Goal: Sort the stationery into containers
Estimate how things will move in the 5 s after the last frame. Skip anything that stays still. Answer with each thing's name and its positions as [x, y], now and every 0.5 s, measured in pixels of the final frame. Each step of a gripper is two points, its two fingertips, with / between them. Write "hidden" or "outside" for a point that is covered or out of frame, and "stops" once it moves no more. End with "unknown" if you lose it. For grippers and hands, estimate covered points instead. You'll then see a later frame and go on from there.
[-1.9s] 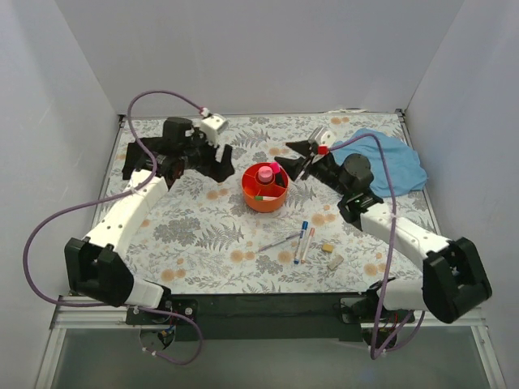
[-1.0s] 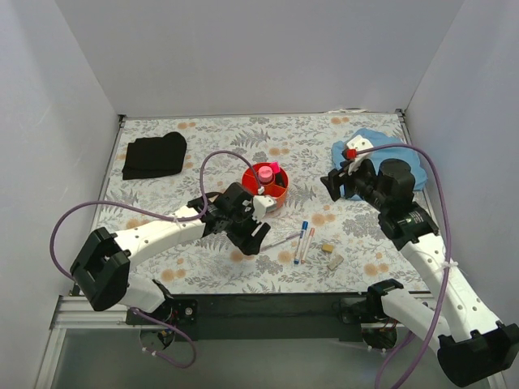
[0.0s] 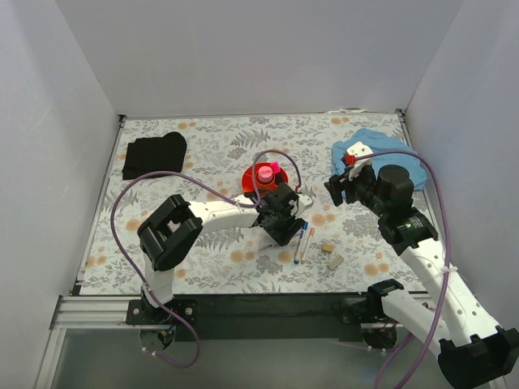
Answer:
thin purple pen: [280, 242] [281, 243] [266, 200] [250, 163] [249, 149] [253, 160] [255, 147] [264, 158] [268, 165] stops
robot's left gripper: [278, 233]/[288, 244] [288, 242]/[290, 243] [275, 205]/[277, 207] [255, 156]/[257, 157] [251, 141]/[253, 142] [253, 150]/[256, 151] [255, 136]/[258, 137] [253, 147]/[259, 148] [240, 138]/[260, 144] [185, 146]/[213, 145] [161, 190]/[188, 184]
robot's right gripper: [326, 182]/[345, 168] [329, 182]/[349, 168] [333, 176]/[351, 165] [329, 161]/[346, 151] [328, 159]/[344, 148] [328, 160]/[343, 149] [326, 162]/[341, 152] [324, 164]/[340, 153] [320, 166]/[336, 153] [301, 241]/[294, 224] [296, 248]/[284, 237]

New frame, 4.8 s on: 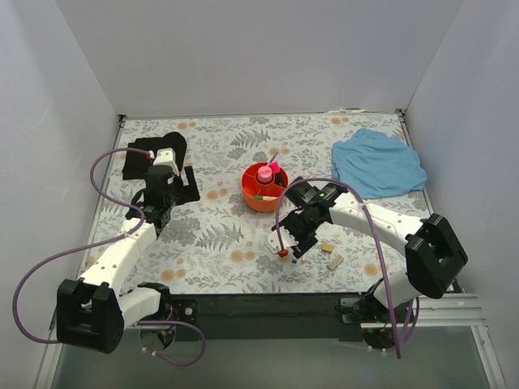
blue-capped marker: [299, 242] [299, 242] [299, 242] [299, 242] [299, 242] [300, 242] [299, 231] [286, 196] [267, 193] stops
robot's left gripper: [170, 191]/[196, 187] [158, 189]/[184, 183] [156, 189]/[182, 182] [158, 191]/[183, 185] [158, 195]/[184, 190] [159, 198]/[184, 193] [159, 196]/[185, 191] [161, 183]/[186, 179] stops
robot's right gripper: [297, 249]/[284, 235] [297, 247]/[288, 240] [285, 214]/[284, 200] [287, 219]/[294, 217] [299, 224]/[310, 225] [301, 228]/[310, 229] [305, 223]/[305, 223] [268, 186]/[268, 186] [249, 181]/[249, 181] [248, 182]/[248, 182] [251, 184]/[252, 180]

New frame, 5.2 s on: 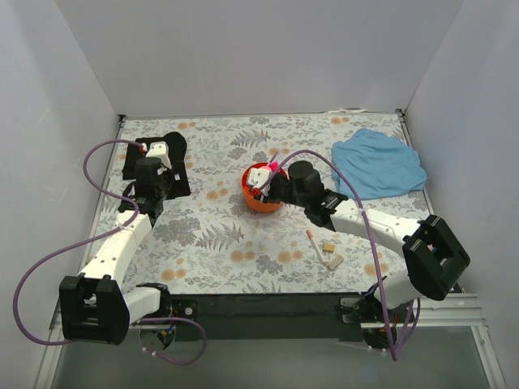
orange-capped marker: [316, 247] [316, 247] [316, 247] [316, 247] [317, 247] [301, 227] [281, 201] [269, 187] [266, 188] [267, 195] [267, 197]
robot's left gripper: [161, 186]/[186, 183] [161, 185]/[186, 181] [158, 183]/[185, 180] [157, 187]/[184, 183] [156, 191]/[183, 186] [156, 190]/[183, 185] [156, 181]/[182, 177] [158, 183]/[184, 180] [158, 183]/[184, 181] [158, 181]/[184, 179] [156, 175]/[182, 172]
robot's right gripper: [252, 188]/[255, 178] [265, 194]/[269, 181] [298, 232]/[308, 224] [305, 236]/[312, 232] [311, 236]/[311, 236] [308, 211]/[308, 211] [270, 184]/[271, 184] [256, 177]/[256, 176] [257, 180]/[257, 180] [256, 188]/[258, 181] [280, 200]/[284, 179]

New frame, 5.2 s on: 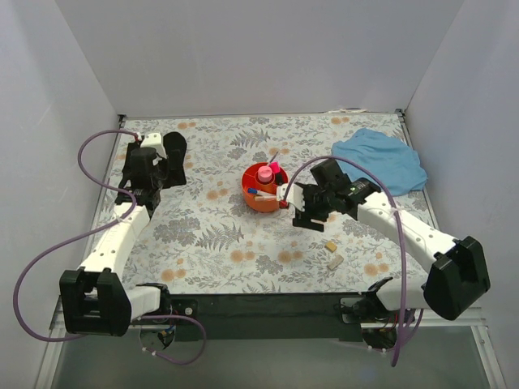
small yellow eraser: [331, 246] [331, 246] [331, 246] [331, 246] [331, 246] [333, 240] [317, 201] [262, 163] [250, 165] [247, 169] [249, 171]
robot's right gripper: [304, 227]/[305, 205] [324, 243]/[331, 227] [327, 247]/[338, 233] [324, 247]/[333, 234] [325, 246]/[334, 234] [329, 241]/[331, 239] [313, 194]/[313, 194] [258, 157]/[258, 157] [243, 158]/[243, 158] [242, 165]/[242, 165] [243, 166]/[243, 166]

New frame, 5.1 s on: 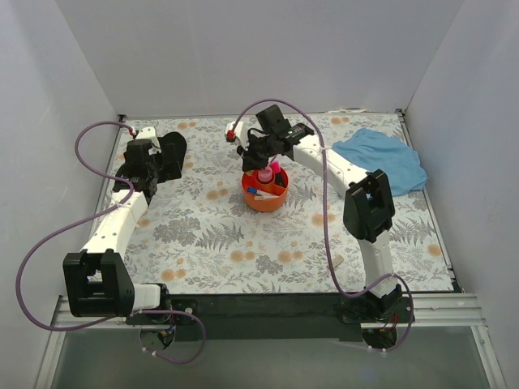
small yellow eraser: [249, 172] [246, 185] hidden hidden hidden hidden hidden hidden hidden hidden hidden
robot's left gripper: [148, 173]/[175, 168] [148, 175]/[176, 170] [148, 175]/[176, 170] [148, 175]/[176, 170] [144, 169]/[172, 163] [138, 171]/[167, 165] [138, 176]/[166, 169] stops
robot's right gripper: [243, 167]/[243, 167] [239, 180]/[239, 180] [242, 184]/[243, 175] [243, 180]/[245, 169] [316, 240]/[307, 220] [335, 263]/[319, 249] [337, 271]/[323, 259] [333, 269]/[322, 257] [335, 272]/[326, 263] [324, 253]/[324, 253] [249, 153]/[249, 153]

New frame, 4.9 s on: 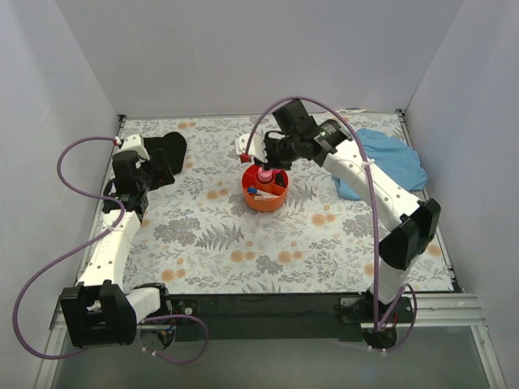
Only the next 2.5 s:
grey-white eraser: hidden [247, 165] [245, 168] [246, 176] [247, 181] hidden
robot's right gripper: [263, 165]/[263, 165] [238, 160]/[238, 160] [235, 163]/[235, 163] [238, 172]/[238, 172] [240, 178]/[240, 169] [241, 178]/[242, 166]

